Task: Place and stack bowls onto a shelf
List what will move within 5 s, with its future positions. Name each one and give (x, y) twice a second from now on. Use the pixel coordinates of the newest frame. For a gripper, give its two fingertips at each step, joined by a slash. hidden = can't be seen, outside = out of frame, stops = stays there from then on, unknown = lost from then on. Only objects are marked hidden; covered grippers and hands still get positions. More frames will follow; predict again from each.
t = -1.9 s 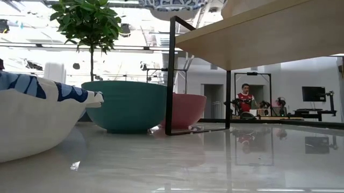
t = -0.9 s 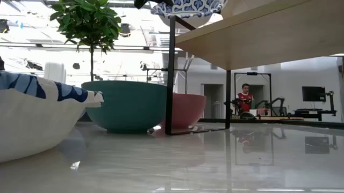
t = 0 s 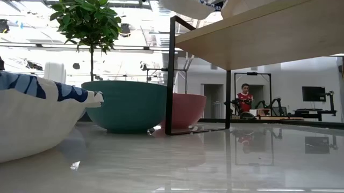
white bowl with blue lattice rim: (191, 2) (194, 11) hidden hidden hidden hidden hidden hidden hidden hidden hidden
robot's left gripper: (174, 1)/outside outside outside outside outside outside outside outside (102, 4)/outside (30, 63)/(23, 31) (4, 90)/(2, 67)
robot's right gripper: (206, 17)/(206, 17) (219, 23)/(219, 23) outside (293, 4)/(294, 5) (299, 16)/(301, 20) outside/(298, 7) (300, 0)/(306, 18) outside/(309, 13) outside/(293, 17) (290, 2)/(290, 18) (295, 6)/(295, 22)

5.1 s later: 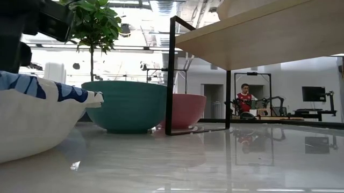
robot's left gripper: (10, 89)/(11, 66) outside outside outside outside outside outside outside outside outside outside
robot's right gripper: (296, 6)/(295, 22) (296, 6)/(296, 22) (296, 6)/(295, 22) (295, 7)/(294, 22) (296, 9)/(294, 24) (288, 15)/(286, 29) (256, 7)/(257, 20) outside outside outside outside

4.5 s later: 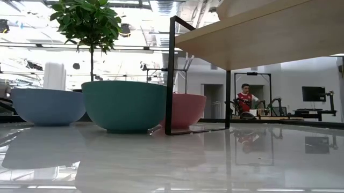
robot's left gripper: outside outside outside outside outside outside stops

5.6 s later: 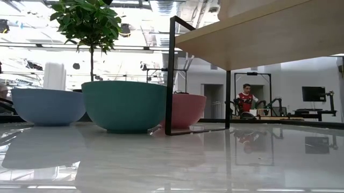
robot's left gripper: outside outside (148, 1)/outside (147, 2)/outside (146, 4)/outside (144, 6)/outside (135, 17)/(145, 6) (131, 21)/(141, 11) (129, 22)/(139, 13) (128, 22)/(138, 14) (128, 23)/(137, 15)
robot's right gripper: outside (294, 3)/(294, 18) (293, 7)/(294, 22) outside/(270, 13) (270, 3)/(267, 18) (263, 11)/(262, 26) outside/(234, 10) (196, 46)/(198, 53) (190, 98)/(194, 101) (186, 103)/(193, 109) (186, 111)/(195, 118)

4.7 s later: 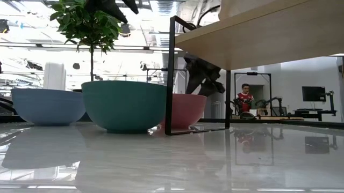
pink bowl: (180, 110) (180, 110) (188, 110) (193, 69) (197, 44) hidden hidden hidden hidden hidden hidden
small potted tree: (88, 55) (88, 55) (88, 55) (88, 55) (88, 55) (88, 55) (89, 56) (90, 56) (90, 57) (91, 57) (95, 57)
robot's left gripper: (128, 22)/(138, 14) (128, 23)/(137, 15) (127, 23)/(137, 16) (127, 23)/(136, 16) (125, 22)/(135, 17) (123, 25)/(133, 23) (119, 32)/(129, 31) (121, 34)/(131, 33) (121, 34)/(131, 33) (122, 35)/(132, 33) (130, 37)/(137, 32)
robot's right gripper: (185, 101)/(193, 109) (188, 116)/(197, 122) (196, 119)/(201, 122) (196, 102)/(197, 102) (222, 33)/(222, 34) outside outside outside outside outside outside

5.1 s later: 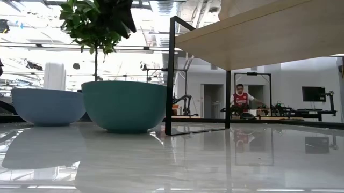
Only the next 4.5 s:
light blue bowl: (50, 107) (50, 107) (50, 107) (44, 101) (40, 99) (25, 104) (21, 106) (19, 106) (24, 106) (31, 107)
robot's left gripper: (128, 39)/(135, 33) (101, 57)/(107, 53) (82, 91)/(81, 90) (82, 101)/(81, 101) (78, 103)/(78, 103) (92, 89)/(92, 89) (72, 86)/(65, 84) (63, 97)/(46, 96) (60, 105)/(54, 105) (64, 95)/(64, 95)

